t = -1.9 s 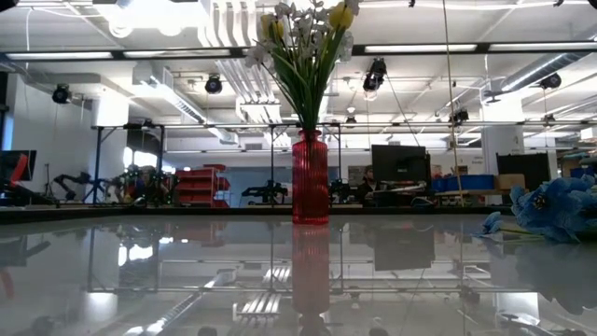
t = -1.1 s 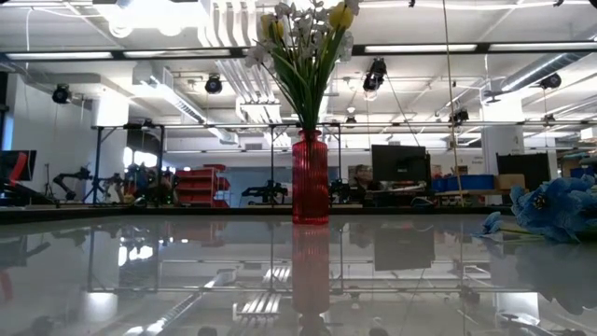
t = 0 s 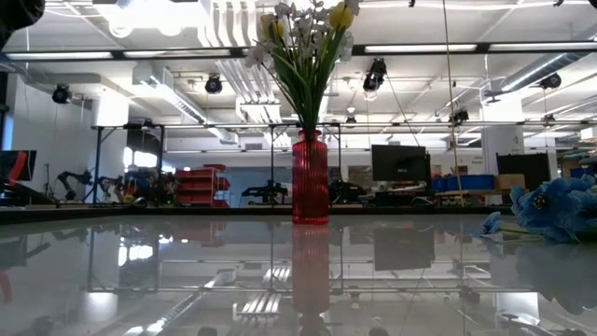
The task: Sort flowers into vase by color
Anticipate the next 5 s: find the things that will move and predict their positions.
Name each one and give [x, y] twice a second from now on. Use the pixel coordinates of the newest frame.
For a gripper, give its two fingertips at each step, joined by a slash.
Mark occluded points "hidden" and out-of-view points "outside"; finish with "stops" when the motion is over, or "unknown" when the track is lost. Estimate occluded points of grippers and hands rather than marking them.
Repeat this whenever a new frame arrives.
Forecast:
robot's right gripper: outside [427, 25]/[471, 46] outside outside [538, 144]/[538, 145] outside outside outside outside outside outside

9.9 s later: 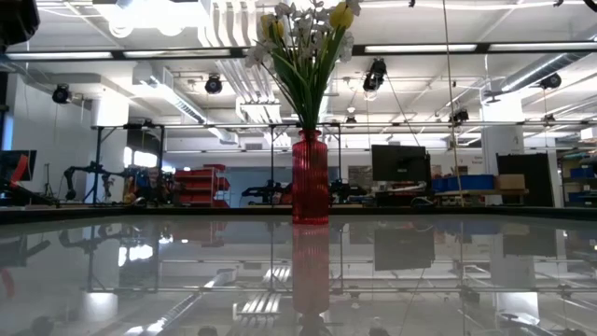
robot's left gripper: outside outside outside outside outside outside [199, 37]/[199, 37] [193, 61]/[193, 61] [182, 70]/[182, 70] [166, 81]/[166, 81] [161, 85]/[161, 85]
robot's right gripper: outside outside outside outside outside outside outside [423, 4]/[423, 4] [420, 2]/[420, 2] [413, 52]/[413, 52] [439, 65]/[439, 65]

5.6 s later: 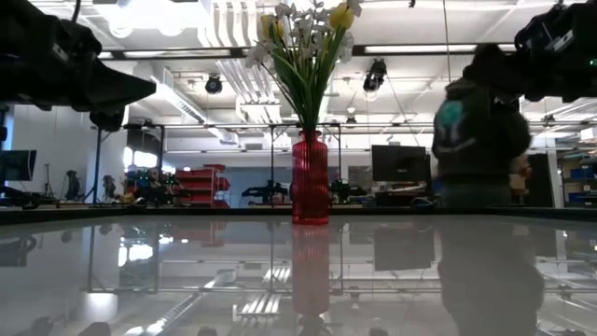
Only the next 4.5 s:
robot's left gripper: [155, 90]/[155, 90] [156, 95]/[156, 95] [157, 101]/[157, 101] [157, 104]/[157, 104] [158, 109]/[158, 109] stops
robot's right gripper: [462, 82]/[462, 83] [463, 107]/[463, 107] [461, 112]/[461, 112] stops

